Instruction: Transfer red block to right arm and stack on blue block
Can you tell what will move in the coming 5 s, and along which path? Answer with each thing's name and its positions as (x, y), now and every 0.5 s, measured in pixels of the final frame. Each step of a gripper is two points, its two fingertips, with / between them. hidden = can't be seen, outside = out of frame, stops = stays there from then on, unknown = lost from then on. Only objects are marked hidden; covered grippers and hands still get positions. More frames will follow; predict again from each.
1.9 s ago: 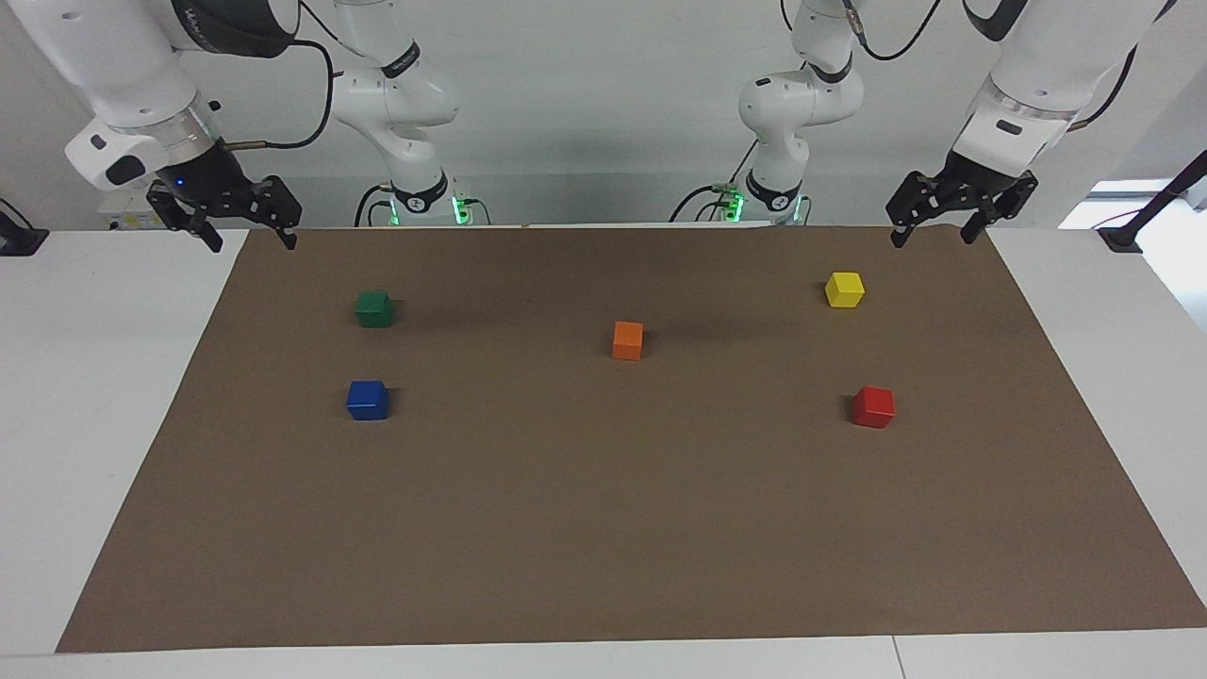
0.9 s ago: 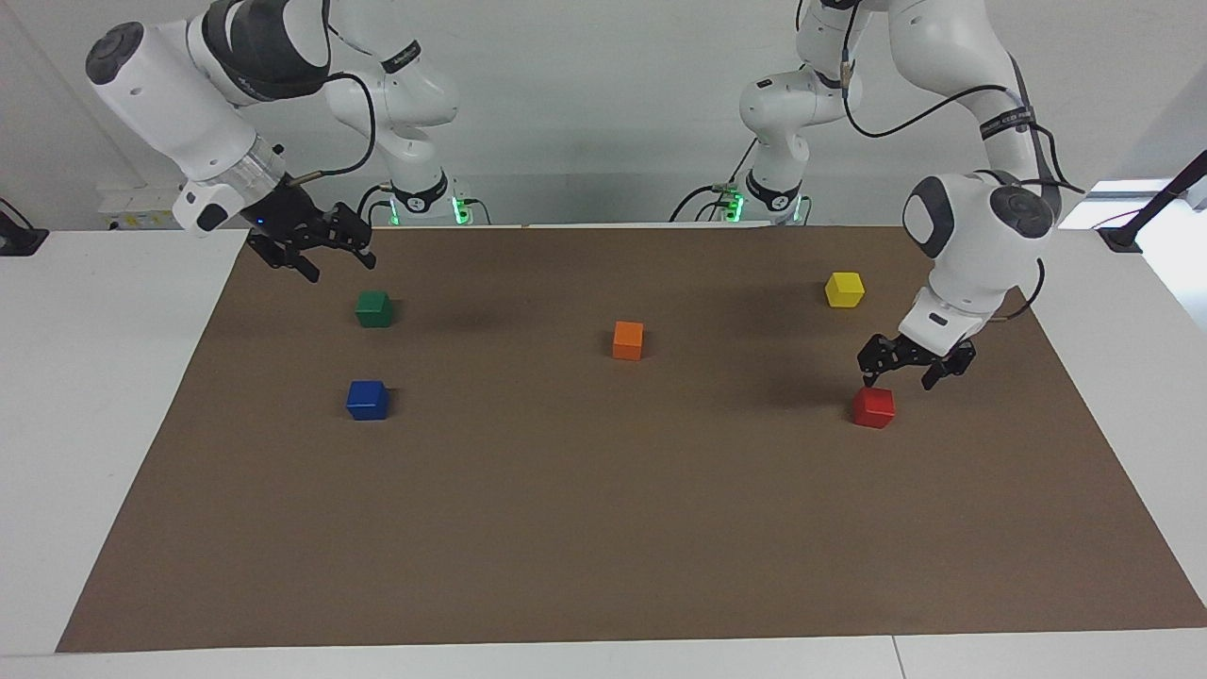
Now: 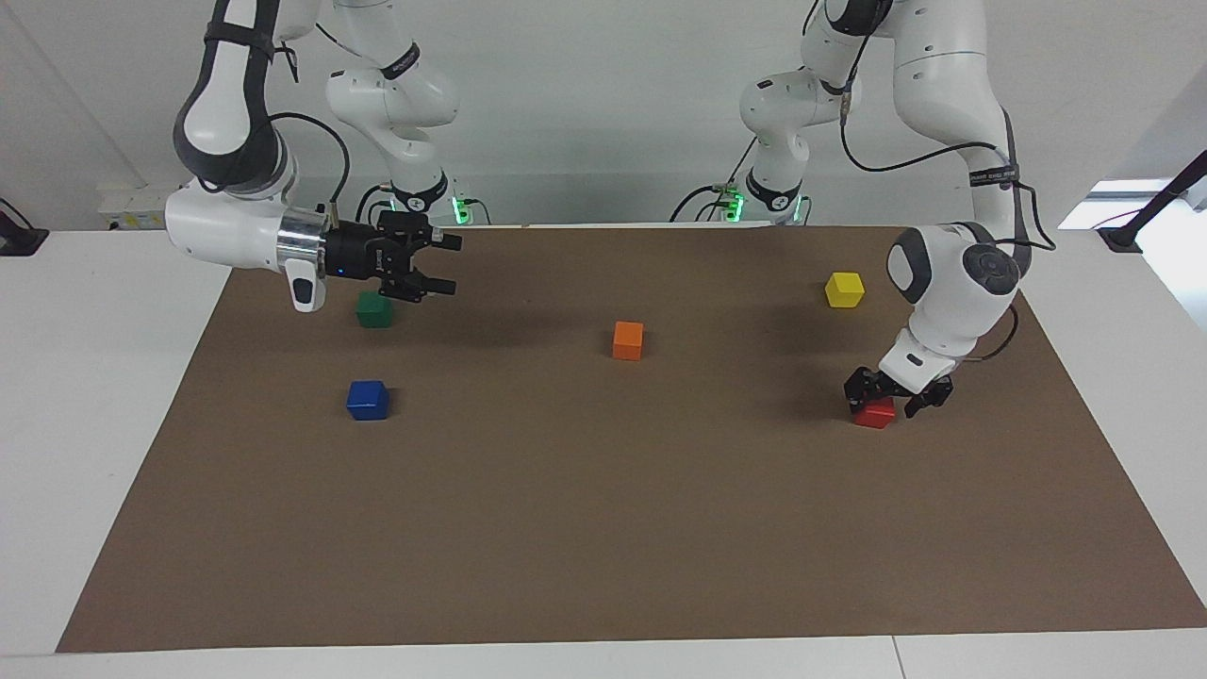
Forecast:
red block: (873, 407) (866, 399) (839, 343) (699, 197) (660, 185) (611, 200) (610, 206) (611, 207) (612, 208) (614, 210) (568, 192)
robot's left gripper: (859, 411)/(910, 414) (850, 400)/(877, 396) (783, 294)/(804, 278) (687, 213)/(697, 189) (626, 217)/(624, 188) (611, 224)/(605, 195) (610, 229)/(604, 202) (610, 229)/(607, 202) (617, 231)/(611, 198) (724, 271)/(710, 227) (822, 301)/(828, 269)
robot's right gripper: (454, 288)/(461, 247) (498, 276)/(478, 238) (546, 251)/(505, 216) (591, 229)/(542, 199) (604, 228)/(552, 201) (628, 233)/(578, 207) (643, 218)/(595, 195) (635, 214)/(606, 199) (638, 214)/(609, 199) (637, 214)/(608, 198) (605, 200)/(581, 178)

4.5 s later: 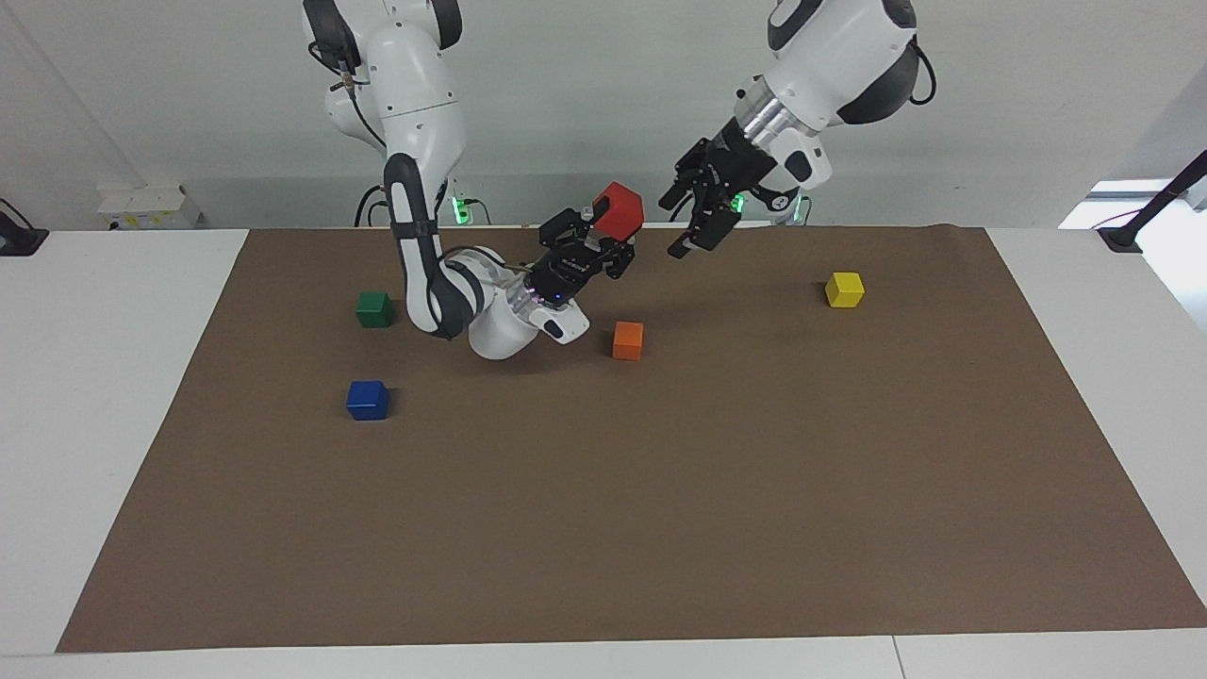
red block: (617, 211) (571, 194) (528, 179) (488, 189) (430, 221) (361, 265) (345, 338) (351, 382) stops
robot's left gripper: (714, 268)/(700, 224) (818, 301)/(823, 267) (876, 285)/(915, 262) (907, 267)/(964, 252) (893, 261)/(950, 247) (876, 244)/(937, 234) (880, 248)/(945, 246) (892, 240)/(960, 238) (891, 236)/(958, 234) (889, 240)/(954, 237) (885, 245)/(949, 242)
robot's right gripper: (637, 215)/(609, 198) (610, 199)/(585, 178) (532, 190)/(520, 162) (477, 221)/(488, 196) (373, 253)/(401, 240) (330, 301)/(365, 298) (334, 363)/(367, 362) (337, 391)/(369, 392) (342, 401)/(374, 402) (339, 398)/(372, 399) (323, 394)/(378, 397)

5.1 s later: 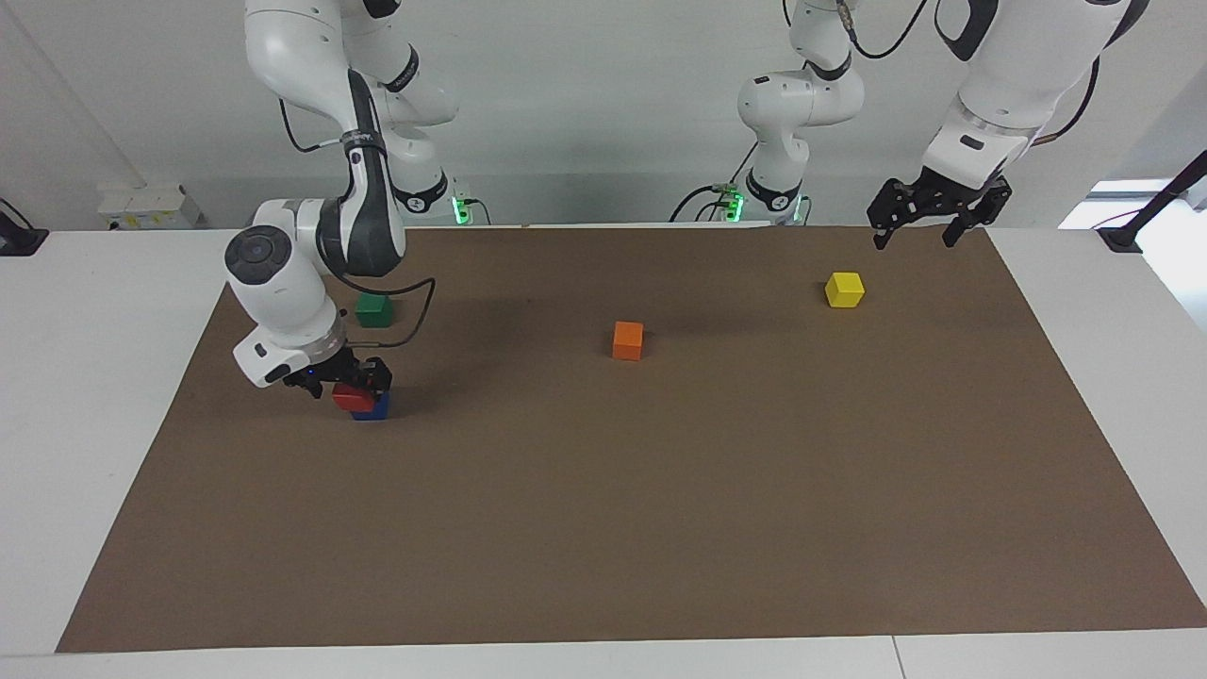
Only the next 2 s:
robot's right gripper: (320, 393)/(375, 396) (274, 345)/(341, 341) (260, 254)/(327, 251) (235, 234)/(303, 233) (234, 248)/(302, 247)

